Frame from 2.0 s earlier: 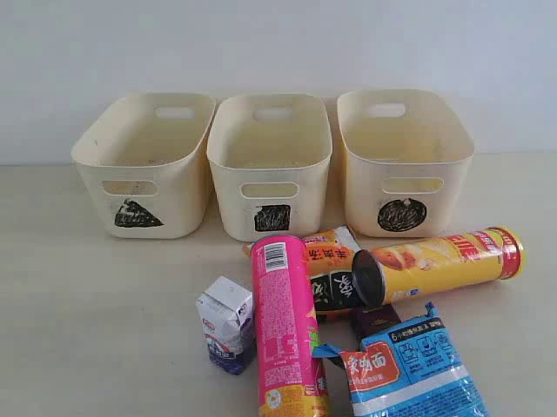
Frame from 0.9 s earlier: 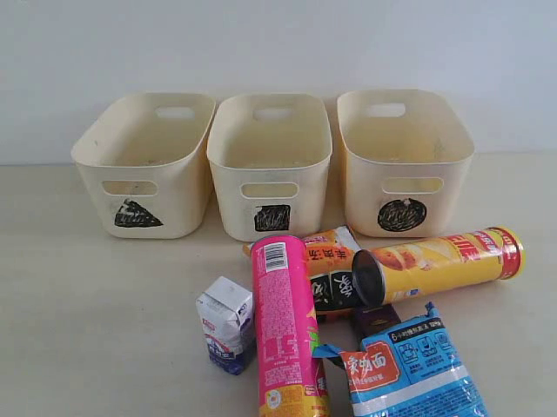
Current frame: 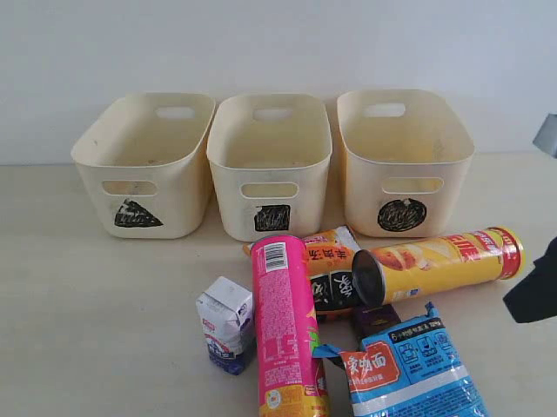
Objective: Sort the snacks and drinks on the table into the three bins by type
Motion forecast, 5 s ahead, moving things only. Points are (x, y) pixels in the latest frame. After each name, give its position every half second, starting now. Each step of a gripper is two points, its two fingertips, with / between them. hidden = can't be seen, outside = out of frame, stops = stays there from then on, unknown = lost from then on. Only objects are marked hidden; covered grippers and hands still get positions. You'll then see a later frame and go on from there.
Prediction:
blue noodle packet: (411, 381) (411, 381) (411, 381) (409, 384) (415, 382) (429, 318) (419, 141) (401, 63) (398, 87) (398, 125) (398, 152)
robot's right gripper: (514, 310)/(516, 309) (432, 377)/(484, 361) (413, 395)/(462, 386) (406, 415)/(431, 403) outside/(436, 413) (437, 358)/(452, 343) (421, 148)/(440, 134) (395, 69)/(415, 58) (395, 92)/(414, 82) (379, 91)/(431, 69) (385, 81)/(388, 79)

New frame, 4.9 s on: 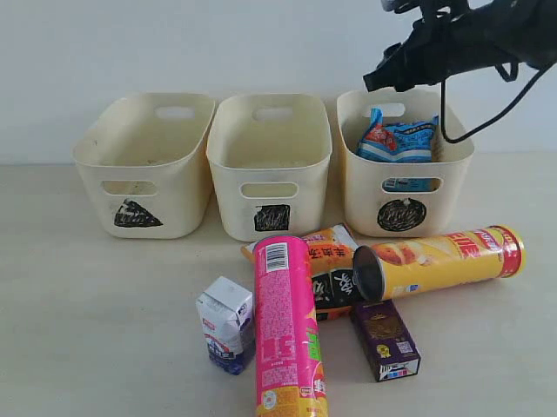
yellow chips can: (439, 262) (439, 262) (439, 262) (439, 262) (450, 270) (463, 268) (456, 214) (389, 125) (252, 86) (161, 73) (147, 81)
robot's right gripper: (379, 77)/(401, 66) (400, 137)/(400, 137) (438, 228)/(419, 192) (445, 280)/(420, 225) (431, 300)/(412, 254) (444, 297)/(425, 256) (461, 257)/(441, 211) (343, 128)/(360, 92) (204, 63)/(247, 42) (108, 60)/(157, 37) (116, 53)/(161, 40)

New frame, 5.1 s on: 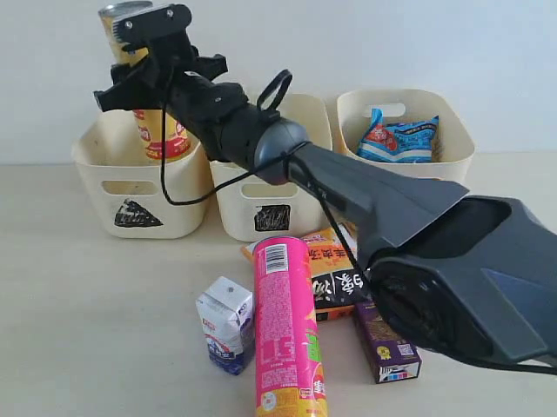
yellow chips can: (146, 83) (174, 152) (174, 148) stops
robot's right gripper: (120, 70)/(163, 57) (128, 75)/(183, 61) (104, 19)/(165, 8) (50, 89)/(51, 88) (129, 165)/(129, 165) (179, 145)/(179, 145) (284, 173)/(284, 173) (384, 228)/(386, 227) (377, 301)/(420, 285) (306, 344)/(360, 311) (255, 342)/(318, 318)

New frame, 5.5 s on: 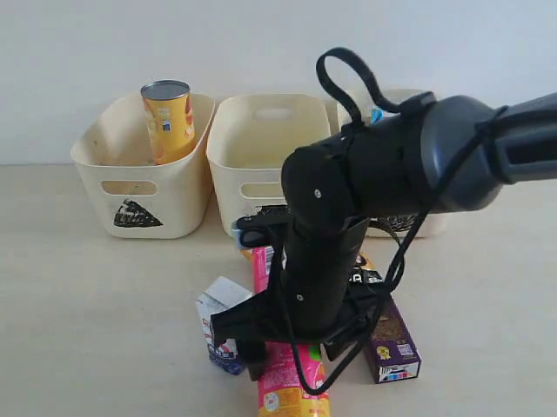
pink chips can: (289, 334) (291, 334) (294, 316) (290, 228) (186, 94) (120, 68) (96, 60) (111, 79) (124, 123) (125, 137) (122, 144)
robot's right gripper: (254, 373)/(322, 356) (261, 384)/(316, 370) (260, 351)/(318, 336) (258, 264)/(310, 237) (153, 124)/(204, 98) (86, 83)/(135, 62) (54, 70)/(101, 53) (90, 84)/(132, 68) (91, 100)/(137, 79) (83, 82)/(137, 59) (121, 87)/(122, 86)

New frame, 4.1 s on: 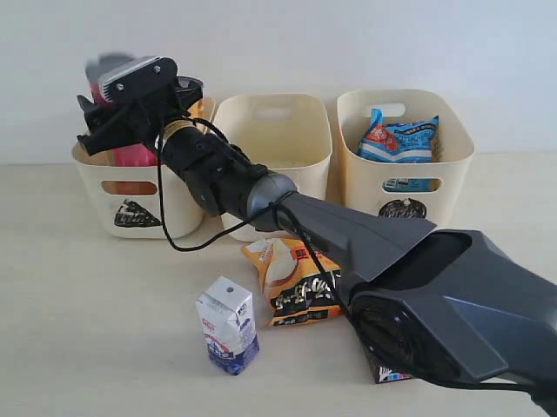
pink chips can: (127, 132) (124, 139) (122, 145) (119, 152) stops
orange and black noodle packet: (317, 276) (317, 276) (317, 276) (317, 276) (317, 276) (317, 276) (317, 276) (317, 276) (319, 272) (323, 261) (336, 230)
robot's right gripper: (88, 100)/(140, 77) (77, 69)/(124, 46) (132, 98)/(132, 98) (155, 122)/(155, 122) (227, 174)/(227, 174) (372, 259)/(372, 259) (314, 261)/(345, 240) (286, 261)/(353, 234) (288, 277)/(353, 253) (303, 263)/(336, 251) (321, 220)/(348, 209)

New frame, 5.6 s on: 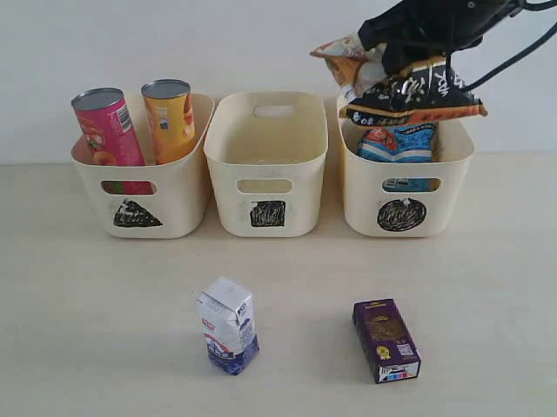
orange and black noodle packet: (398, 82) (395, 111) (392, 140) (392, 149) stops
robot's right gripper: (389, 66)/(417, 59) (387, 81)/(410, 77) (375, 101)/(439, 89) (475, 103)/(477, 102) outside outside outside outside outside outside outside

